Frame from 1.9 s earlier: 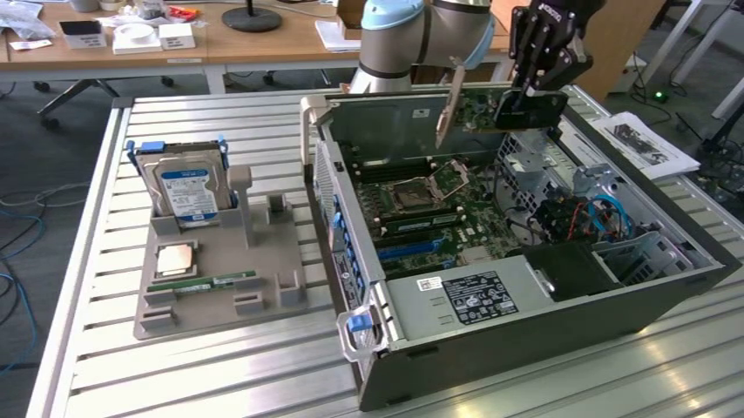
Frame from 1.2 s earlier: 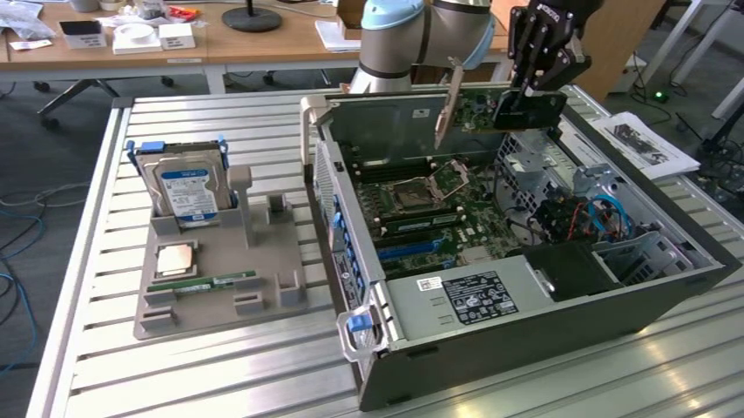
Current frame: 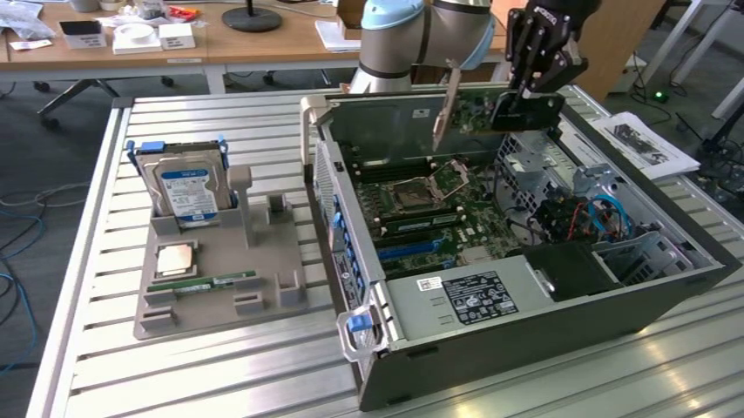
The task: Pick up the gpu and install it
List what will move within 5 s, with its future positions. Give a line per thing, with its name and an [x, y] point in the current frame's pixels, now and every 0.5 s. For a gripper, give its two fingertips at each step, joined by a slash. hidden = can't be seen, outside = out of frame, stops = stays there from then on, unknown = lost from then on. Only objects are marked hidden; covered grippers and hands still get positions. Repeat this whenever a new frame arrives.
green graphics card with black heatsink: [502, 111] [495, 115] [489, 119] [485, 124] [481, 131] [477, 137] [474, 142] stops
black robot gripper: [511, 111]/[509, 106] [505, 115]/[503, 109] [499, 119]/[497, 113] [495, 124]/[492, 119] [491, 131]/[489, 125] [488, 137]/[485, 131] [485, 142]/[482, 136] stops

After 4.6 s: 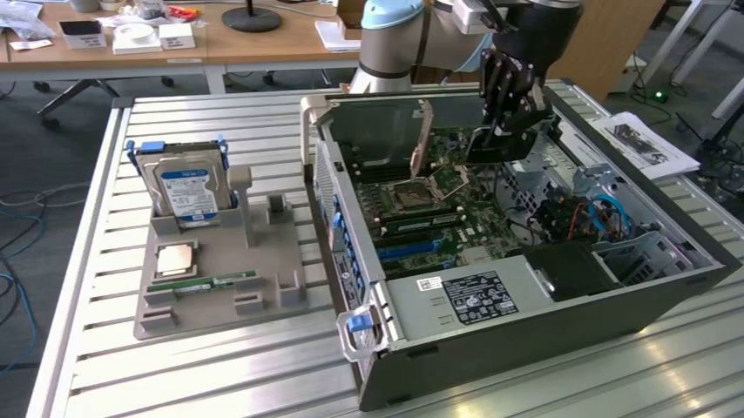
green graphics card with black heatsink: [477, 145] [476, 148] [475, 150] [474, 152] [472, 155] [471, 158] [471, 160] [472, 163] [474, 166] [475, 170] [476, 173]
black robot gripper: [487, 145]/[485, 139] [486, 148]/[484, 142] [485, 150]/[483, 144] [484, 152]/[482, 147] [483, 155]/[481, 149] [482, 158]/[480, 153] [481, 161]/[479, 156] [483, 164]/[481, 158] [485, 167]/[483, 161] [487, 171]/[485, 165] [487, 175]/[485, 169]

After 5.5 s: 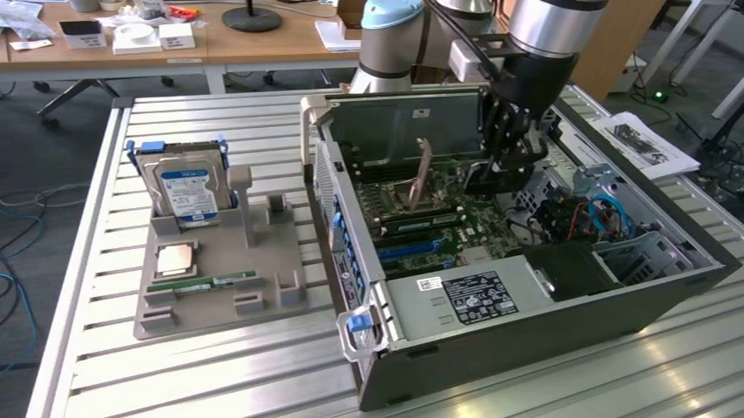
green graphics card with black heatsink: [473, 178] [471, 182] [470, 185] [470, 185] [470, 185] [470, 185] [465, 185] [463, 186] [462, 186] [458, 187] [455, 188]
black robot gripper: [485, 179]/[482, 173] [482, 184]/[480, 178] [480, 187]/[478, 181] [480, 187]/[478, 181] [480, 187]/[478, 181] [480, 187]/[478, 181] [477, 188]/[474, 182] [475, 188]/[472, 182] [473, 188]/[471, 182] [470, 189]/[467, 183] [466, 190]/[464, 185]

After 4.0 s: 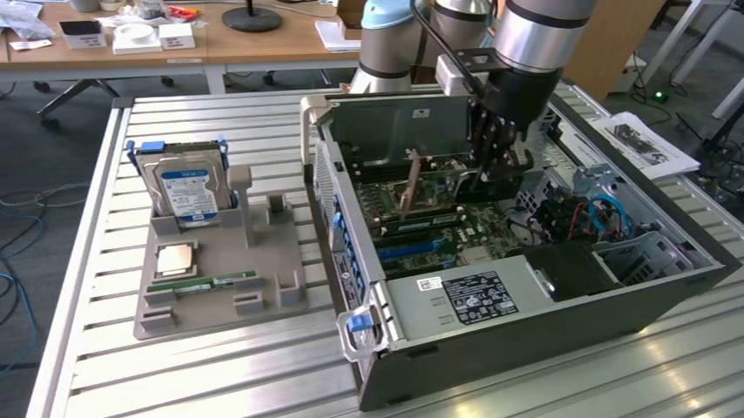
green graphics card with black heatsink: [462, 186] [458, 187] [455, 188] [452, 189] [451, 191] stops
black robot gripper: [473, 188]/[471, 182] [470, 189]/[467, 183] [466, 190]/[464, 185] [463, 192]/[460, 186] [462, 194]/[459, 188] stops

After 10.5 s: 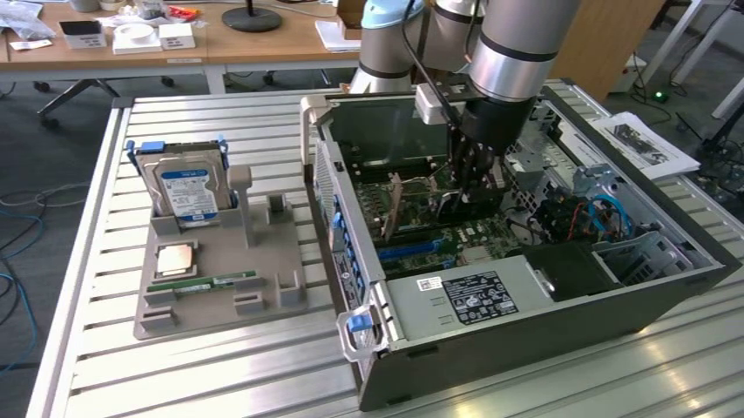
green graphics card with black heatsink: [445, 206] [443, 207] [441, 209] [439, 211] [435, 215] [433, 217] [431, 219] [428, 221] stops
black robot gripper: [456, 208]/[453, 202] [453, 210]/[451, 204] [451, 211]/[448, 206] [448, 213]/[446, 207] [445, 217]/[442, 212] [443, 220]/[440, 214] [441, 221]/[438, 216] [438, 224]/[435, 218] [435, 225]/[433, 219] stops

